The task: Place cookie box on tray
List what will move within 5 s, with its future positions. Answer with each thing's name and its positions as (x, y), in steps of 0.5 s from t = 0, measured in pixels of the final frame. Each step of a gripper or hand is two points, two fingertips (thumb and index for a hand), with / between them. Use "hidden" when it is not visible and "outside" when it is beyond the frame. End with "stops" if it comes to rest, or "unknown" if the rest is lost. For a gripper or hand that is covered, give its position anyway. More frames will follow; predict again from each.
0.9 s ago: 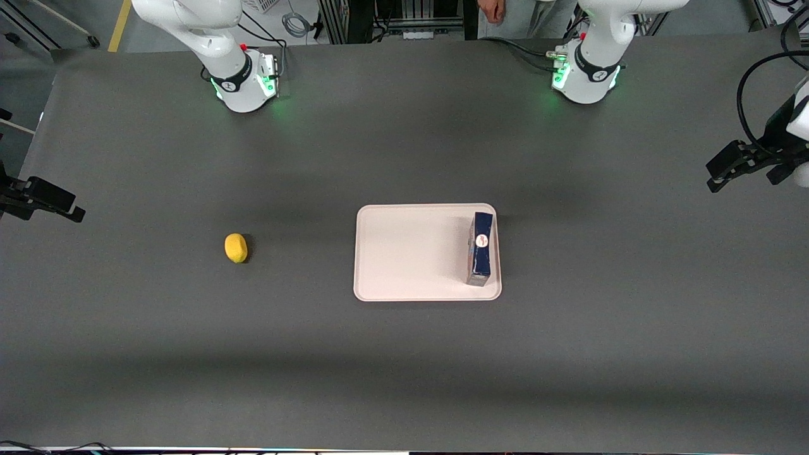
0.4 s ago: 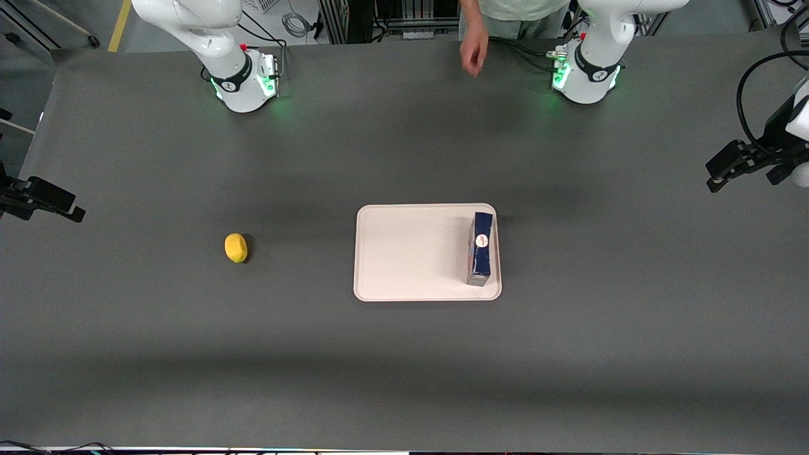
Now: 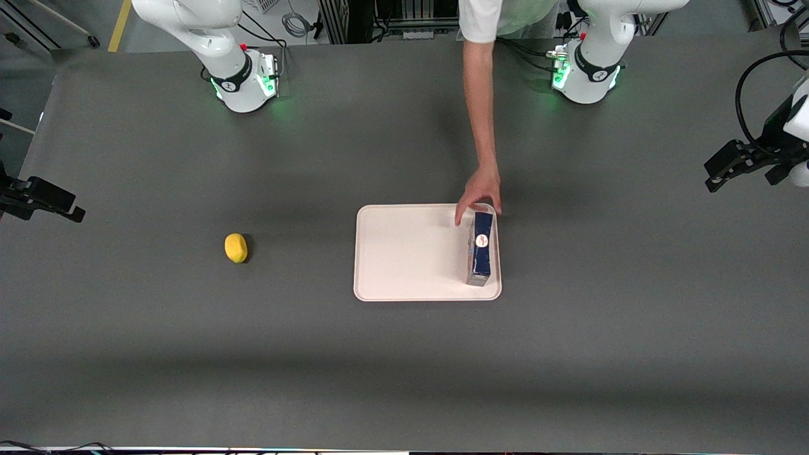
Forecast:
blue cookie box: (480, 249) (557, 238) stops
right gripper: (707, 168)/(709, 188) (702, 167)/(704, 188) (705, 167)/(708, 187) (705, 167)/(708, 187) (705, 167)/(708, 187) (705, 167)/(708, 187) (705, 166)/(707, 187) (704, 165)/(707, 185) (693, 162)/(695, 182) (643, 159)/(646, 176) (597, 185)/(602, 198)
human hand: (499, 214)/(458, 225) (562, 209)/(542, 230) (546, 192)/(528, 214) (504, 105)/(493, 125) outside outside outside outside outside outside outside

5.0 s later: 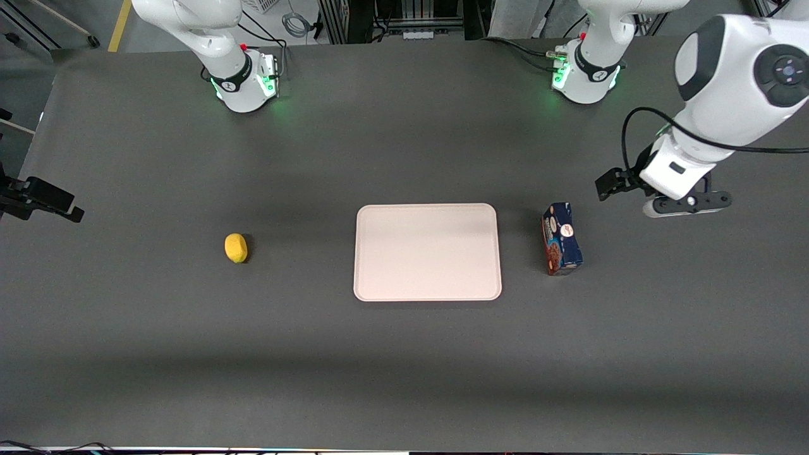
blue cookie box: (561, 239) (561, 239) (561, 239) (561, 239) (561, 239) (561, 239) (562, 239) (565, 241) (588, 240) (612, 209) (567, 193)
right gripper: (597, 185)/(602, 198) (569, 200)/(576, 211) (551, 209)/(567, 215) (542, 212)/(565, 216) (544, 220)/(568, 221) (545, 225)/(568, 224) (547, 225)/(567, 224) (549, 227)/(568, 226) (568, 219)/(589, 217) (593, 182)/(619, 181) (547, 166)/(574, 165)

